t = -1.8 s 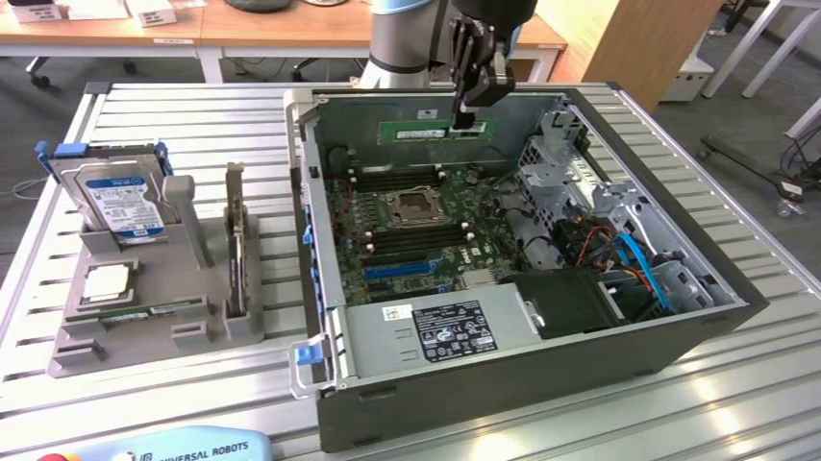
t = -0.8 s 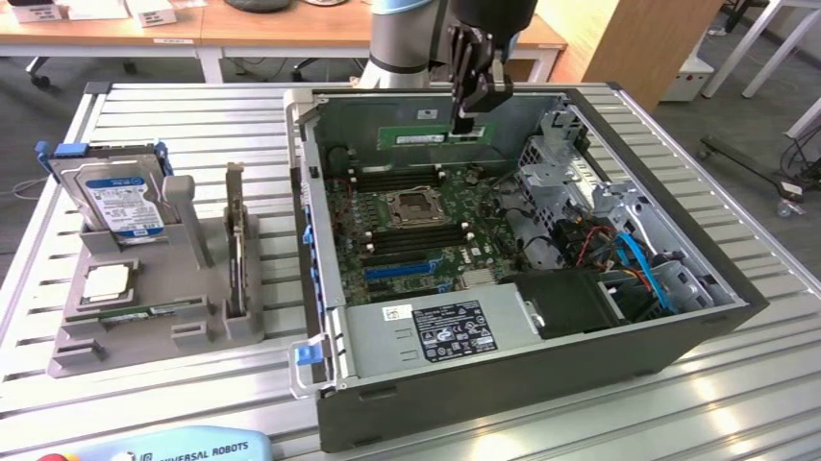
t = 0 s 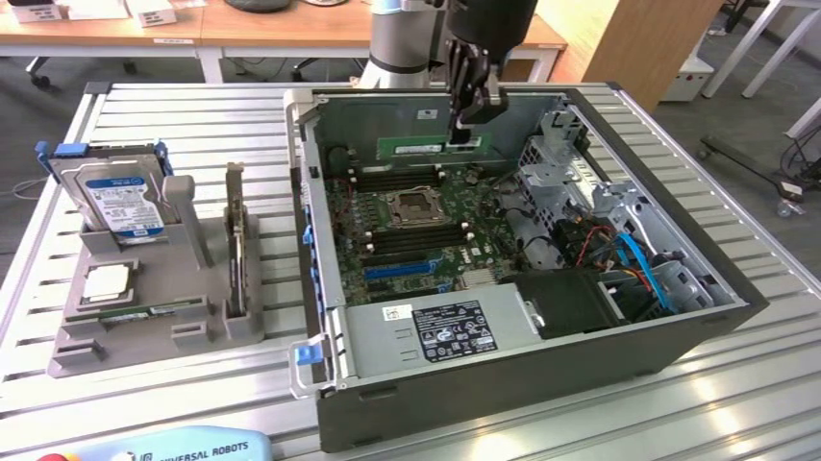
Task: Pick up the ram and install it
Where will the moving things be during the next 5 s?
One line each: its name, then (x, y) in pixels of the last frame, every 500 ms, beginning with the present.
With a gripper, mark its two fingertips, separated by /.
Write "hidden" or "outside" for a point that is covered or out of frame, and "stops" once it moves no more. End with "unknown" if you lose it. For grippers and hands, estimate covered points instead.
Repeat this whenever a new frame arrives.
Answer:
green RAM stick: (434, 147) (433, 151) (432, 154) (431, 157) (432, 159) stops
gripper: (456, 141)/(456, 142) (454, 147)/(454, 148) (453, 152)/(453, 153) (452, 153)/(453, 154) stops

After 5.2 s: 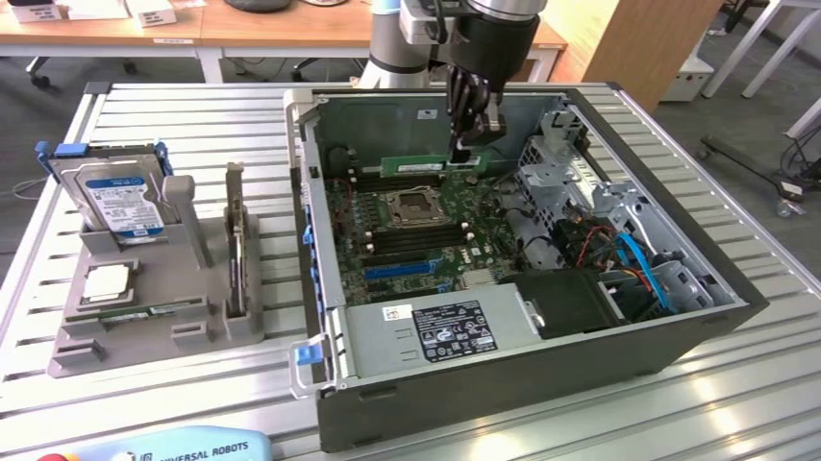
green RAM stick: (435, 165) (434, 170) (433, 176) (431, 181) (430, 184) (430, 188) (429, 192) (428, 196) (428, 200) stops
gripper: (456, 160)/(456, 161) (454, 166)/(455, 167) (453, 171)/(453, 172) (451, 176)/(451, 177) (450, 180)/(450, 181) (449, 184)/(449, 185) (448, 187)/(449, 188) (447, 191)/(448, 192) (446, 195)/(447, 196) stops

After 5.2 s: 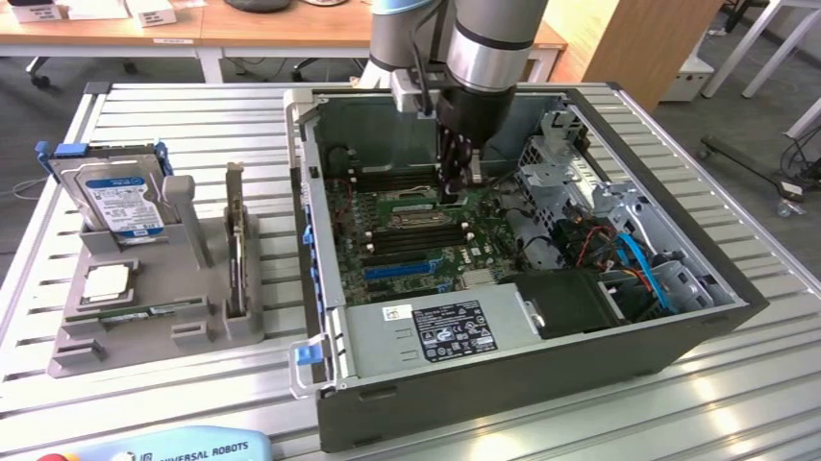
green RAM stick: (427, 205) (428, 209) (428, 211) (428, 212) (428, 214) (427, 218) (427, 220) stops
gripper: (445, 201)/(445, 202) (447, 205)/(447, 206) (447, 206)/(447, 206) (447, 207)/(447, 208) (446, 209)/(446, 210) (445, 212)/(445, 213) (444, 215)/(445, 216) stops

